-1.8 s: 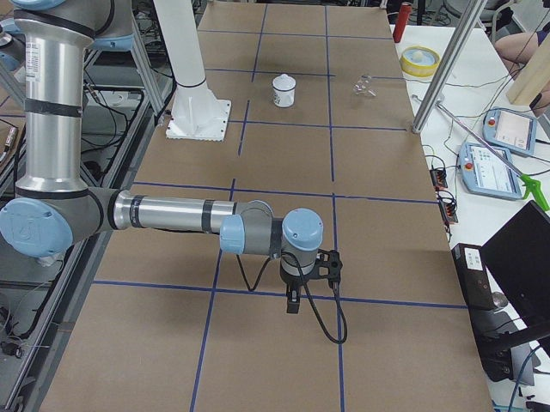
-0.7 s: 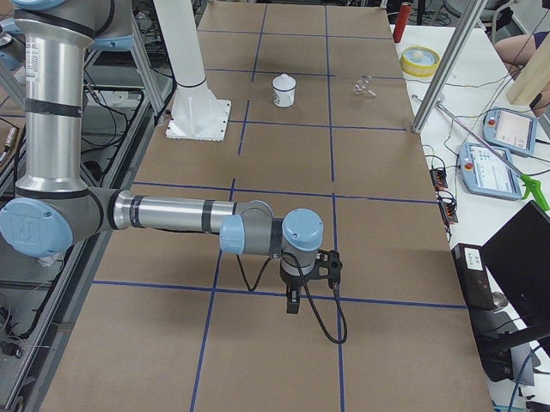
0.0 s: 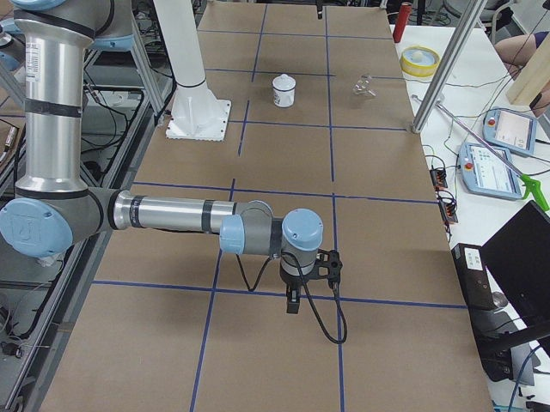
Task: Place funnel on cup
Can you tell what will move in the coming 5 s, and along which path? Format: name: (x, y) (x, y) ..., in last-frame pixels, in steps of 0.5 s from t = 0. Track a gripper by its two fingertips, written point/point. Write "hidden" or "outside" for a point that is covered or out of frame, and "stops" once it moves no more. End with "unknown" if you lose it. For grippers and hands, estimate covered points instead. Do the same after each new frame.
white cup lid: (284, 82) (284, 82) (284, 82) (284, 82) (284, 82) (284, 82) (284, 82) (284, 80) (283, 78) (288, 67) (292, 63)
robot's left gripper: (317, 17)/(317, 23) (306, 40)/(307, 46) (297, 55)/(299, 64) (286, 68)/(287, 77) (284, 73)/(284, 82) (283, 75)/(284, 83) (282, 76)/(282, 84) (281, 79)/(282, 83) (281, 76)/(281, 80) (286, 60)/(287, 64) (288, 56)/(288, 60)

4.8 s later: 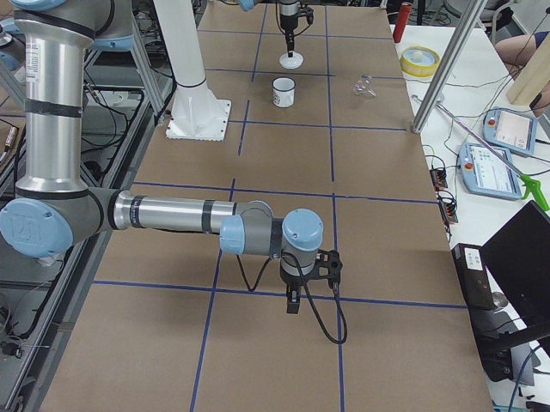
white cup lid: (291, 60) (293, 66) (294, 72) (296, 77) stops
robot's left gripper: (288, 56)/(289, 60) (289, 59)/(289, 63) (291, 67)/(292, 71) (293, 74)/(294, 78) (292, 74)/(293, 78) (293, 72)/(293, 78) (304, 61)/(306, 69) (319, 50)/(325, 56) (334, 54)/(346, 52) (342, 62)/(357, 57) (345, 72)/(359, 65)

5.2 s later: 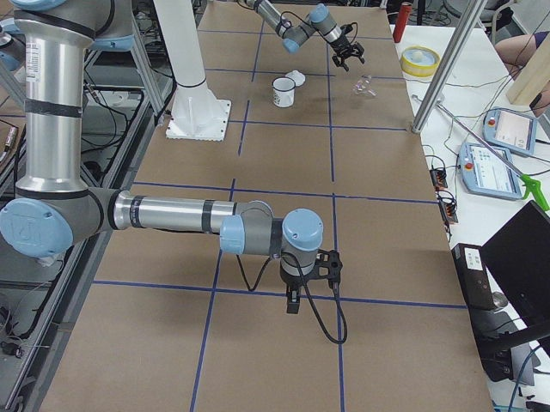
clear funnel: (364, 86) (364, 86) (364, 86) (364, 86) (367, 82) (369, 78) (361, 73) (336, 66) (315, 67) (296, 70) (280, 74)
robot's left gripper: (346, 73)/(361, 66) (352, 76)/(366, 69) (358, 80)/(371, 73) (360, 81)/(371, 75) (363, 81)/(369, 77) (369, 78)/(369, 78) (371, 66)/(372, 66) (345, 60)/(346, 60) (312, 66)/(312, 66) (295, 69)/(295, 70) (287, 79)/(287, 80)

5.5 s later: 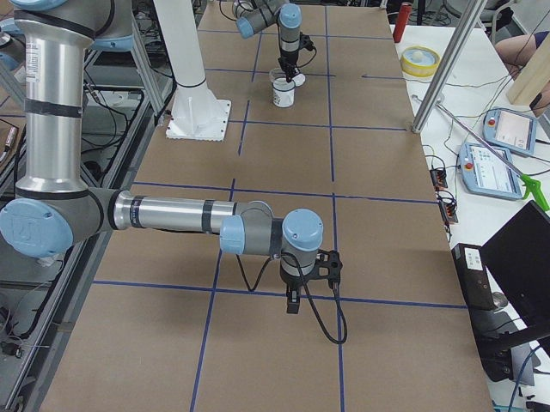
robot's left gripper: (287, 84)/(287, 85) (286, 87)/(287, 87) (287, 88)/(287, 89) (287, 88)/(288, 89) (284, 82)/(291, 91) (294, 67)/(299, 76) (320, 38)/(322, 46) (333, 10)/(333, 18) outside outside outside

